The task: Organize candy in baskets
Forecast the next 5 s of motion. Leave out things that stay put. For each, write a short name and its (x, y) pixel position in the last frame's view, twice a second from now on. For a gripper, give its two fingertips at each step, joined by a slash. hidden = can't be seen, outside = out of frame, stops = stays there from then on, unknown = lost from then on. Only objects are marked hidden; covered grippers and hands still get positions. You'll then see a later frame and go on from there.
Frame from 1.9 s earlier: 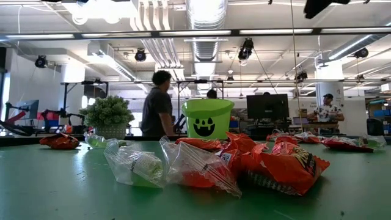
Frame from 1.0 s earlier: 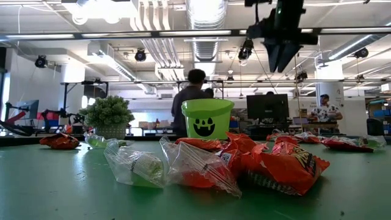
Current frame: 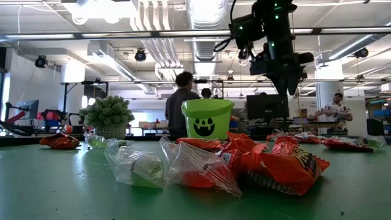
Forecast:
red candy in clear wrapper: (307, 137) (307, 137) (309, 138) (306, 134) (286, 112) (266, 91) (249, 74) hidden hidden hidden hidden
robot's right gripper: (285, 99)/(293, 96) (302, 121)/(311, 118) (305, 137)/(315, 133) (314, 143)/(321, 140) (313, 137)/(314, 137) (293, 106)/(294, 106) (239, 75)/(240, 75) (213, 74)/(214, 75) (209, 72)/(215, 75) (223, 55)/(229, 61) (269, 65)/(275, 67)

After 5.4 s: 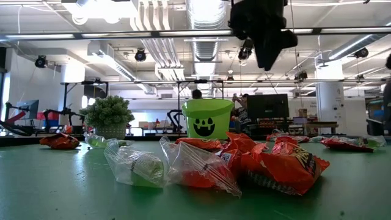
orange wrapped candy: (202, 145) (202, 145) (202, 145) (202, 145) (202, 144) (195, 122) (193, 94) (198, 74) (211, 87) hidden hidden
robot's left gripper: outside outside outside outside outside outside outside outside outside outside (98, 1)/outside
robot's right gripper: (258, 64)/(263, 68) (226, 77)/(229, 83) (205, 105)/(207, 109) (193, 130)/(194, 131) (195, 143)/(198, 144) (198, 131)/(198, 131) (180, 63)/(180, 63) (200, 75)/(200, 75) (211, 86)/(213, 87) (238, 76)/(242, 77) (239, 51)/(244, 54)

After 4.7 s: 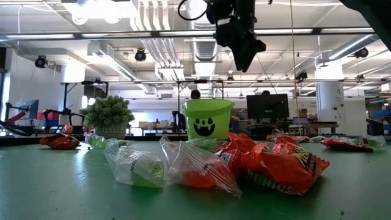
green candy in clear wrapper: (135, 166) (135, 166) (135, 166) (135, 166) (135, 166) (133, 165) (121, 164) (110, 163) (101, 156) (100, 123) (119, 74)
red candy in clear wrapper: (198, 167) (198, 167) (198, 167) (198, 167) (198, 167) (195, 167) (182, 162) (169, 158) (160, 156) (170, 163) (177, 168)
robot's left gripper: outside (99, 8)/(100, 2) (119, 17)/(121, 9) (111, 41)/(122, 27) (122, 77)/(147, 59) (87, 103)/(127, 85) (125, 157)/(169, 141) (117, 177)/(145, 170) (127, 169)/(135, 167) (135, 143)/(142, 139) (145, 95)/(152, 91)
robot's right gripper: (240, 68)/(244, 70) (244, 40)/(249, 42) (251, 18)/(255, 22) (260, 2)/(263, 7) outside/(267, 1) outside/(267, 1) outside/(267, 1) outside stops

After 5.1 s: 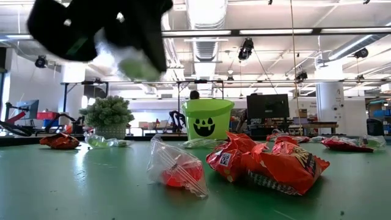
green candy in clear wrapper: (129, 59) (153, 1) hidden hidden (148, 3) hidden hidden hidden hidden hidden hidden
robot's left gripper: (158, 75)/(164, 70) outside outside outside (154, 1)/outside outside outside outside outside outside outside
robot's right gripper: outside outside outside/(264, 1) (249, 17)/(249, 22) (258, 8)/(257, 12) (241, 15)/(242, 20) (232, 28)/(234, 33) (228, 38)/(232, 43) outside outside outside

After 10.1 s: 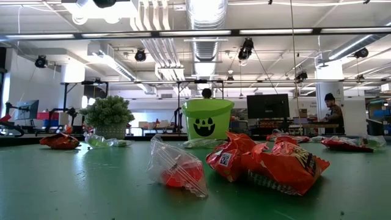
orange wrapped candy: (60, 142) (60, 142) (60, 142) (60, 142) (60, 142) (60, 142) (60, 142) (60, 142) (60, 142) (65, 135) (77, 117)
robot's left gripper: outside (150, 6)/outside (128, 42)/(132, 36) (120, 62)/(127, 56) (93, 97)/(101, 93) (88, 111)/(94, 106) (65, 110)/(61, 107) (64, 116)/(55, 114) (62, 137)/(54, 139) (62, 150)/(56, 153) (72, 128)/(72, 128)

